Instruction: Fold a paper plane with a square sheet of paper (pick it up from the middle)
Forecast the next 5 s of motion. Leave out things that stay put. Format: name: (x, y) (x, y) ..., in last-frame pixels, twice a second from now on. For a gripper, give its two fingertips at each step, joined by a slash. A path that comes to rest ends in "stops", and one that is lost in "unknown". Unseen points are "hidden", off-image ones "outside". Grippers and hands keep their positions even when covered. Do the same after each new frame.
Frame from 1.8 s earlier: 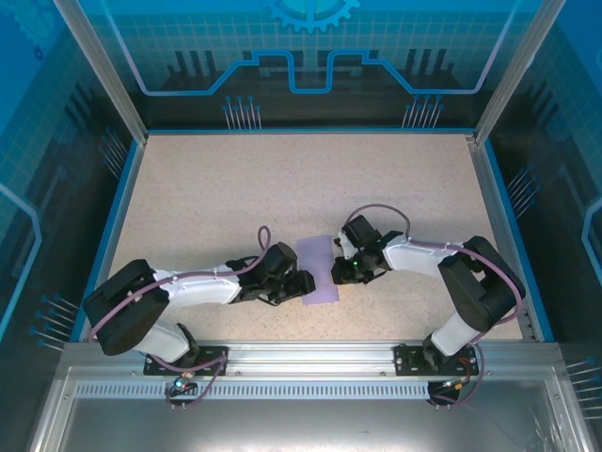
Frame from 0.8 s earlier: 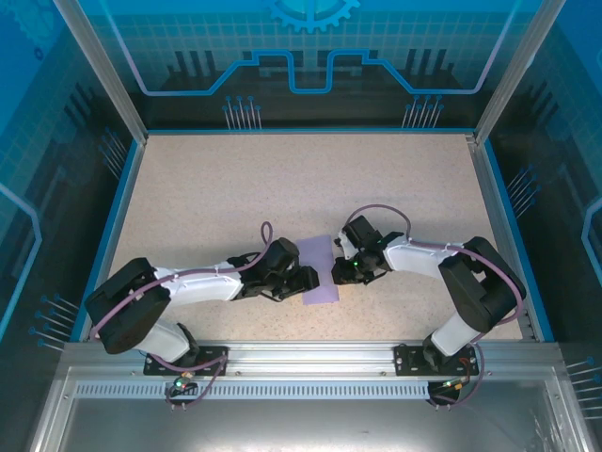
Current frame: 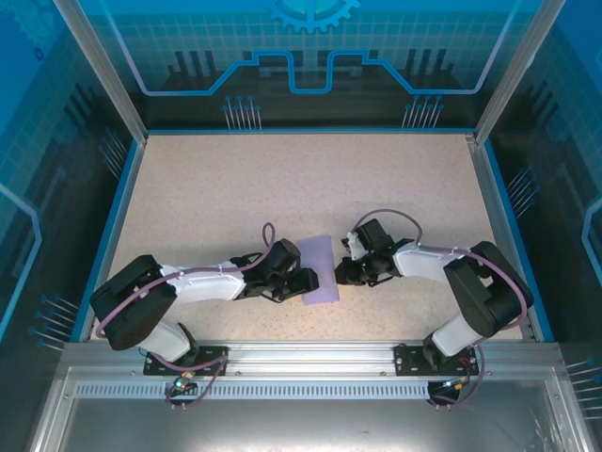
robot's left gripper: (300, 290)/(315, 285) (300, 289)/(316, 284) (299, 288)/(315, 283) (299, 290)/(316, 285) (295, 292)/(313, 286) (296, 270)/(314, 266) (298, 257)/(317, 255) (295, 257)/(313, 257) (298, 257)/(317, 257) (301, 264)/(319, 262) (303, 275)/(320, 271)
robot's right gripper: (336, 280)/(338, 280) (335, 288)/(340, 288) (335, 296)/(340, 296) stops

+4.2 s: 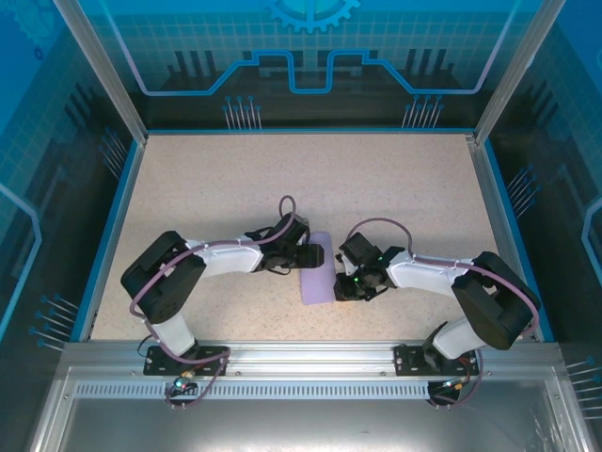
robot's left gripper: (301, 258)/(319, 258) (303, 266)/(320, 263) (306, 279)/(323, 275) (310, 289)/(318, 288) (310, 296)/(316, 295) (309, 301)/(311, 300) (312, 295)/(315, 295) (314, 295)/(317, 294) (312, 293)/(316, 292) (311, 293)/(312, 293) (301, 296)/(301, 296)
robot's right gripper: (338, 297)/(341, 297) (338, 297)/(341, 296) (338, 296)/(340, 296) (338, 296)/(340, 296) (338, 296)/(340, 296) (338, 296)/(340, 296) (338, 296)/(340, 295) (336, 285)/(339, 284) (334, 287)/(340, 283) (329, 287)/(334, 284) (325, 288)/(330, 285)

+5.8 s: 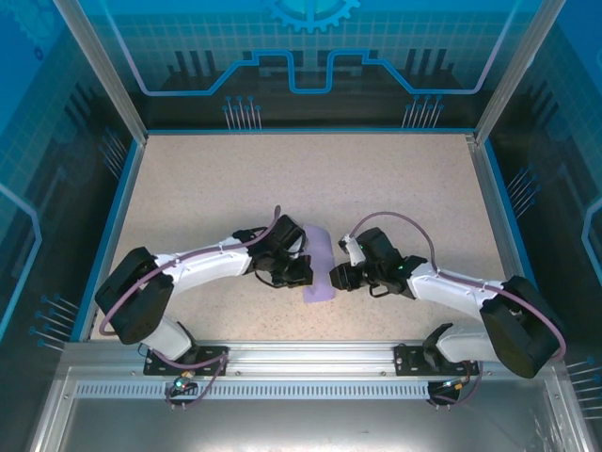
robot's left gripper: (310, 284)/(310, 284) (318, 291)/(318, 291) (325, 284)/(325, 284) (325, 277)/(325, 277) (326, 275)/(326, 275) (326, 272)/(326, 272) (328, 270)/(328, 270) (327, 270)/(327, 270) (329, 269)/(329, 269) stops
robot's right gripper: (331, 277)/(337, 275) (332, 281)/(337, 279) (332, 280)/(337, 279) (336, 286)/(339, 285) (337, 289)/(340, 288) (338, 292)/(340, 291) (338, 292)/(340, 292) (338, 292)/(341, 292) (342, 288)/(345, 287) (339, 290)/(341, 290) (339, 291)/(341, 291)

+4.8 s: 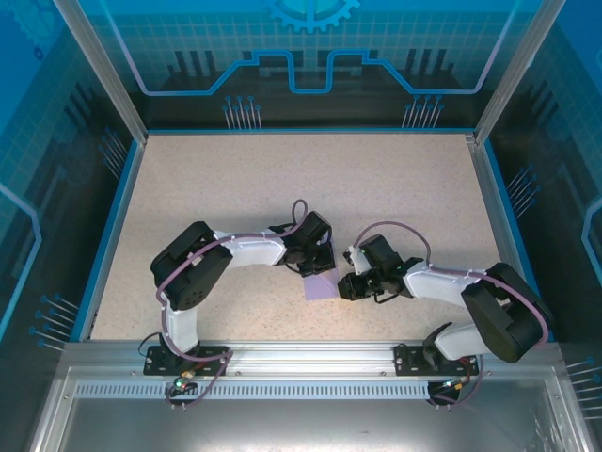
robot's left gripper: (330, 268)/(330, 268) (331, 267)/(331, 267) (329, 268)/(331, 267) (325, 267)/(334, 264) (322, 261)/(332, 258) (323, 264)/(328, 263) (320, 270)/(324, 270) (317, 272)/(322, 272) (319, 271)/(323, 271) stops
robot's right gripper: (339, 291)/(341, 291) (339, 292)/(341, 291) (339, 292)/(341, 291) (339, 292)/(341, 292) (339, 292)/(341, 292) (339, 292)/(341, 292) (339, 292)/(341, 291) (339, 292)/(341, 292) (339, 292)/(341, 291) (344, 280)/(347, 279) (334, 281)/(336, 281)

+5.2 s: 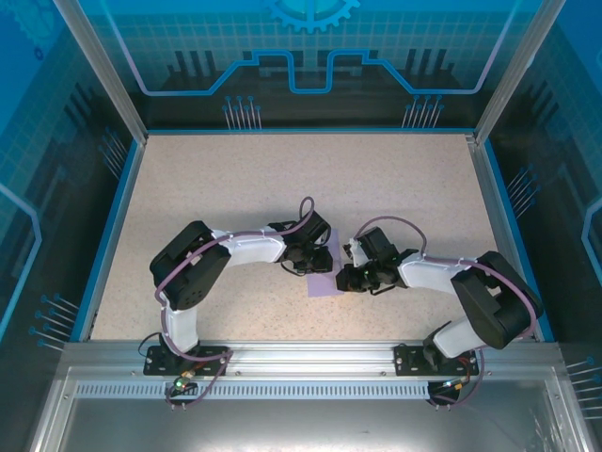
robot's left gripper: (323, 270)/(328, 269) (320, 265)/(328, 265) (317, 257)/(326, 257) (318, 259)/(326, 260) (319, 260)/(326, 261) (316, 255)/(326, 257) (309, 251)/(321, 255) (309, 262)/(319, 267) (309, 260)/(318, 264) (309, 253)/(318, 257) (321, 267)/(328, 271)

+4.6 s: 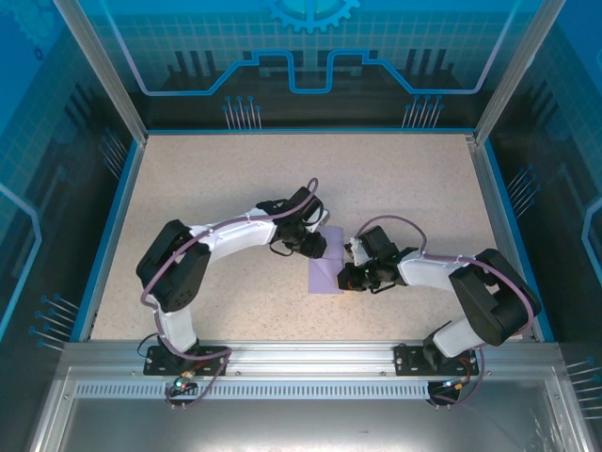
robot's left gripper: (311, 249)/(320, 252) (321, 269)/(328, 272) (320, 270)/(326, 272) (319, 269)/(326, 271) (320, 269)/(326, 271) (320, 269)/(327, 271) (329, 267)/(334, 267) (329, 275)/(334, 275) (326, 269)/(330, 269) (321, 264)/(326, 264) (322, 263)/(327, 264)
robot's right gripper: (339, 285)/(339, 285) (339, 285)/(339, 285) (339, 285)/(339, 285) (345, 282)/(347, 282) (335, 280)/(335, 280) (337, 286)/(337, 286) (337, 286)/(337, 286) (337, 286)/(337, 286) (337, 286)/(337, 286) (339, 286)/(339, 286) (350, 291)/(350, 291)

